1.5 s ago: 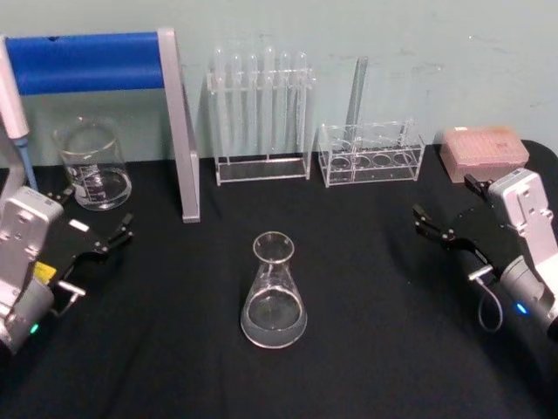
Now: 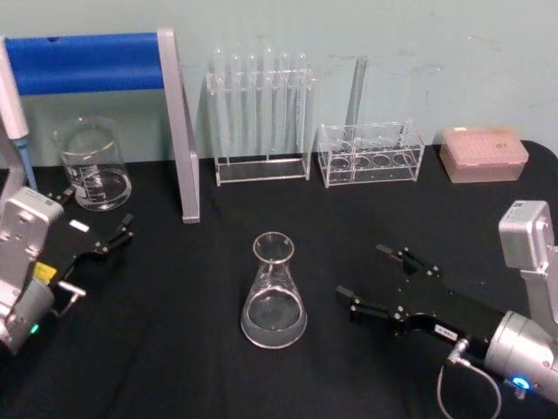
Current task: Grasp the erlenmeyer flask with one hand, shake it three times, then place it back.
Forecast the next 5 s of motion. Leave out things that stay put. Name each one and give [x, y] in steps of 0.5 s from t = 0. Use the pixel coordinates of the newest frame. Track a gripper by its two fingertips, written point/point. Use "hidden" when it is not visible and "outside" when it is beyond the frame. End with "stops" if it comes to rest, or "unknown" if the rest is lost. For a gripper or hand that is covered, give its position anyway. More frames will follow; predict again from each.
glass erlenmeyer flask: [274, 293] [274, 293] [274, 293] [274, 293] [274, 293] [274, 293] [274, 292] [279, 284] [287, 257] [302, 217] [302, 212]
robot's right gripper: [342, 290]/[380, 250] [308, 301]/[343, 255] [280, 294]/[315, 248] [267, 282]/[303, 240] [254, 278]/[290, 236] [254, 274]/[289, 233] [257, 269]/[285, 237] [263, 263]/[280, 244] [274, 227]/[292, 208] [294, 179]/[315, 161] [295, 175]/[316, 157]

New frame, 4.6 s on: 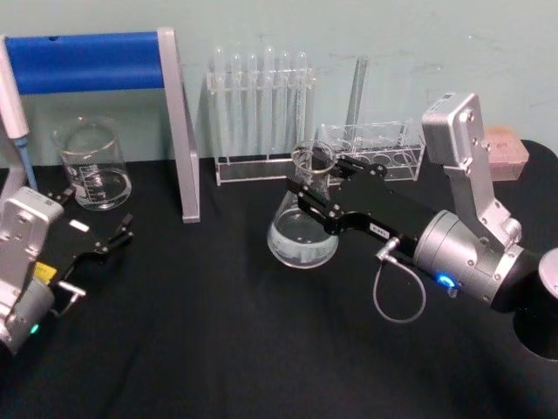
glass erlenmeyer flask: [305, 209] [301, 213] [286, 227] [241, 266] [234, 278] [291, 220] [356, 175] [378, 165] [342, 186] [260, 235] [272, 228]
robot's right gripper: [294, 177]/[315, 159] [295, 175]/[316, 157] [276, 191]/[297, 172] [222, 241]/[241, 216] [214, 251]/[234, 225] [284, 180]/[306, 162] [355, 136]/[378, 122] [391, 125]/[415, 113] [337, 145]/[360, 130] [248, 201]/[270, 180] [227, 223]/[248, 200]

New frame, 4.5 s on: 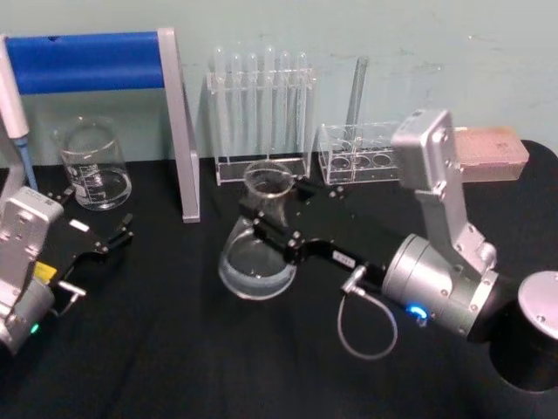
glass erlenmeyer flask: [260, 235] [272, 228] [313, 199] [378, 160] [397, 152] [340, 176] [279, 221] [274, 226] [329, 190] [395, 159] [407, 154]
robot's right gripper: [248, 201]/[270, 180] [227, 223]/[248, 200] [301, 167]/[323, 149] [374, 124]/[398, 111] [397, 116]/[422, 104] [339, 139]/[362, 124] [259, 192]/[281, 172] [252, 200]/[273, 180] [324, 152]/[347, 137] [394, 120]/[418, 108] [424, 115]/[449, 104]

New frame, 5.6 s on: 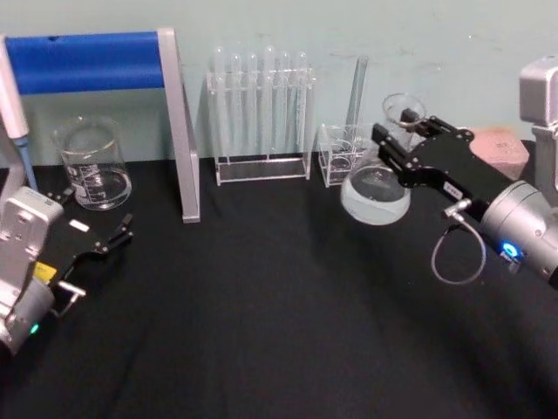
glass erlenmeyer flask: [384, 163] [344, 186] [332, 201] [332, 214] [331, 226] [330, 239] [329, 249] [327, 257] [327, 260] stops
robot's right gripper: [381, 128]/[405, 116] [338, 150]/[361, 136] [325, 168]/[347, 153] [315, 188]/[336, 172] [313, 205]/[334, 190] [320, 210]/[341, 195] [319, 220]/[339, 206] [317, 229]/[336, 215] [316, 232]/[336, 218] stops

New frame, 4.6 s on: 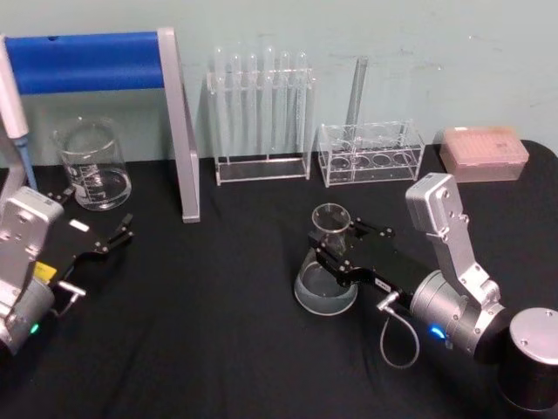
robot's right gripper: [316, 234]/[335, 220] [314, 235]/[337, 218] [305, 243]/[347, 212] [312, 242]/[355, 210] [336, 260]/[377, 223] [372, 232]/[417, 196] [400, 180]/[452, 150] [388, 198]/[437, 168] [388, 211]/[435, 178] stops

